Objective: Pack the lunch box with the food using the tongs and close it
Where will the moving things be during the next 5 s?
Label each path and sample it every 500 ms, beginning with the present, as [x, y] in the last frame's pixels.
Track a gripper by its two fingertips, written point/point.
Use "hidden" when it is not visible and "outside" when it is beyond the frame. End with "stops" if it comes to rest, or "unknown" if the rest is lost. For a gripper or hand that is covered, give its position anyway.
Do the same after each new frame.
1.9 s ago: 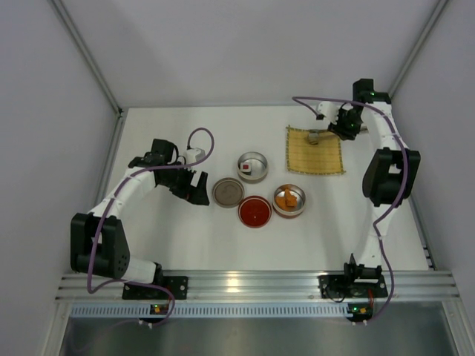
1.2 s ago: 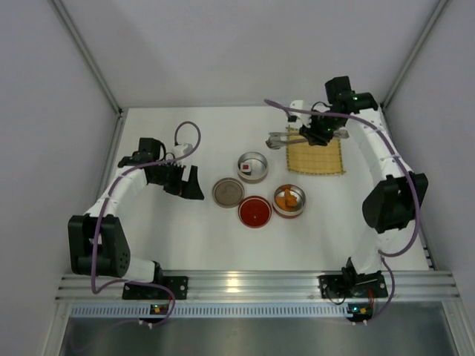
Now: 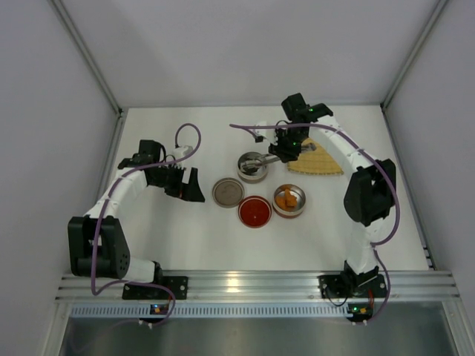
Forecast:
metal tongs: [278, 156] [281, 156] [285, 152] [286, 152] [286, 154] [285, 150] [293, 135] [343, 149] [366, 137] [358, 147] [347, 154]
robot's right gripper: [283, 161]/[284, 154] [287, 161]/[287, 154] [290, 157]/[290, 150] [290, 158]/[290, 150] [291, 161]/[291, 151] [289, 159]/[289, 148] [294, 140]/[297, 131] [337, 158]/[341, 156] [373, 147]/[375, 144] [360, 156]/[362, 148] [350, 166]/[354, 152]

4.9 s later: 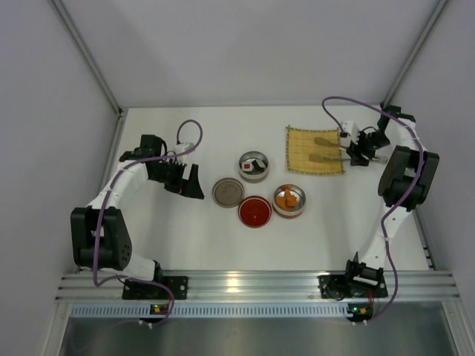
round taupe lid: [228, 192] [228, 192] [228, 192] [228, 192] [228, 192] [225, 183] [219, 172] [217, 172] [222, 172] [220, 173] [209, 168]
robot's left gripper: [188, 192]/[204, 197] [184, 188]/[200, 195] [198, 187]/[211, 196] [204, 184]/[213, 187] [211, 184]/[218, 186] [215, 187]/[215, 187] [215, 172]/[215, 173] [199, 160]/[199, 160] [216, 169]/[216, 169] [216, 175]/[216, 175] [197, 177]/[198, 177]
robot's right gripper: [350, 165]/[353, 153] [349, 164]/[355, 145] [341, 142]/[361, 124] [323, 182]/[343, 164] [307, 184]/[324, 170] [296, 175]/[313, 164] [266, 173]/[278, 168] [261, 172]/[269, 170] [246, 170]/[246, 175] [238, 174]/[239, 172] [247, 170]/[264, 157]

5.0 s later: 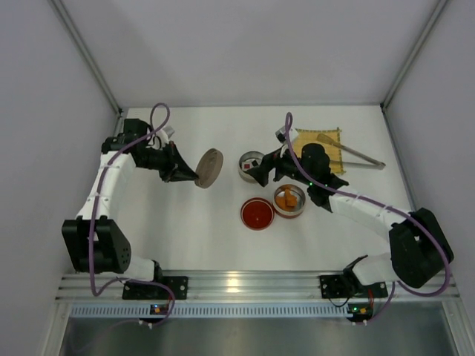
round taupe lid: [209, 168] [200, 174] [200, 174] [199, 172] [198, 172] [197, 171] [199, 171] [202, 171] [200, 171] [204, 171] [238, 153]
robot's left gripper: [197, 177]/[198, 177] [193, 189]/[193, 189] [197, 191]/[197, 191] [197, 189]/[197, 189] [198, 190]/[198, 190] [198, 190]/[198, 190] [197, 189]/[197, 189] [200, 189]/[200, 189] [201, 189]/[201, 189] [202, 193]/[203, 185] [176, 167]/[188, 152]
robot's right gripper: [247, 170]/[264, 157] [231, 177]/[246, 166] [214, 175]/[227, 164] [205, 181]/[216, 169] [199, 175]/[211, 162] [197, 174]/[210, 162] [203, 172]/[208, 167] [208, 170]/[213, 165] [202, 172]/[205, 168] [205, 169]/[205, 169] [243, 152]/[243, 151]

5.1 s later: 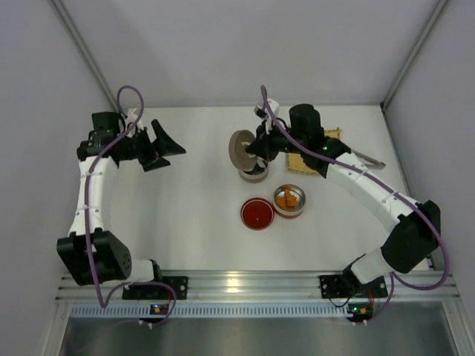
round taupe lid: [243, 150] [262, 152] [261, 157] [254, 160] [252, 164] [247, 171] [245, 180] stops
taupe steel-lined container: [254, 167] [254, 167] [254, 167] [254, 167] [251, 168] [247, 174] [245, 183] stops
robot's left gripper: [170, 163]/[185, 151] [155, 165]/[176, 164] [161, 178]/[181, 177] [163, 180]/[182, 179] stops
robot's right gripper: [247, 149]/[247, 148] [263, 154]/[264, 153] [262, 154]/[262, 154] [253, 157]/[254, 156] [252, 160]/[252, 160] [245, 166]/[245, 166] [243, 179]/[243, 178] [242, 182]/[243, 177] [248, 178]/[248, 178] stops

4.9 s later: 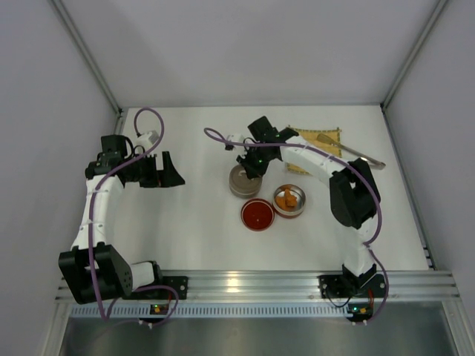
round taupe lid: [245, 179] [241, 182] [234, 183] [233, 190] [233, 191] [229, 192] [228, 194] [226, 199] stops
taupe steel-lined container: [245, 183] [241, 186] [234, 186] [233, 193] [233, 195] [229, 196] [228, 197] [226, 201] [224, 204] stops
robot's left gripper: [166, 182]/[184, 181] [168, 184]/[186, 184] [171, 191]/[189, 193] [171, 189]/[188, 191] [173, 188]/[190, 189] [176, 189]/[190, 191] [176, 189]/[191, 190] [176, 190]/[191, 190] [176, 190]/[191, 190] [176, 190]/[191, 190] [193, 194]/[198, 195]
robot's right gripper: [249, 177]/[249, 177] [244, 180]/[244, 179] [236, 180]/[236, 180] [235, 186]/[235, 186] [236, 188]/[237, 188] [232, 190]/[232, 189] [232, 191]/[232, 191] [227, 196]/[229, 188] [224, 212]/[227, 200] [220, 216]/[221, 209] [247, 178]/[248, 177]

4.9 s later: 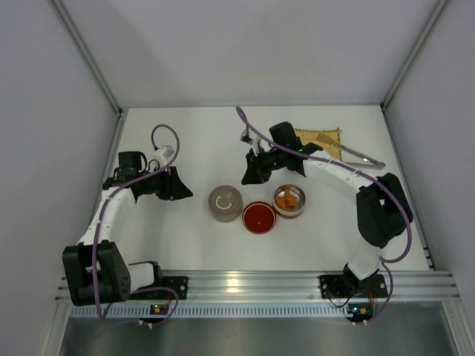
round taupe lid: [225, 202] [223, 202] [222, 203] [210, 209] [203, 212] stops
taupe steel-lined container: [225, 205] [223, 206] [222, 207] [211, 213] [203, 216] stops
round red lid: [259, 217] [259, 217] [259, 217] [259, 217] [259, 217] [259, 217] [255, 220] [252, 221] [253, 218] [253, 203] [253, 189]
robot's left gripper: [188, 192]/[193, 193] [216, 202]/[220, 203] [211, 204]/[214, 205] [195, 204]/[202, 207] [199, 194]/[211, 199] [199, 190]/[211, 195] [198, 191]/[210, 195] [197, 191]/[208, 194] [197, 191]/[208, 194] [199, 192]/[211, 193] [206, 196]/[214, 200]
robot's right gripper: [241, 183]/[242, 182] [273, 170]/[274, 169] [283, 186]/[285, 184] [273, 210]/[275, 205] [269, 229]/[267, 218] [267, 238]/[263, 228] [262, 236]/[260, 231] [258, 237]/[256, 232] [259, 237]/[258, 232] [255, 223]/[254, 218] [255, 204]/[255, 199]

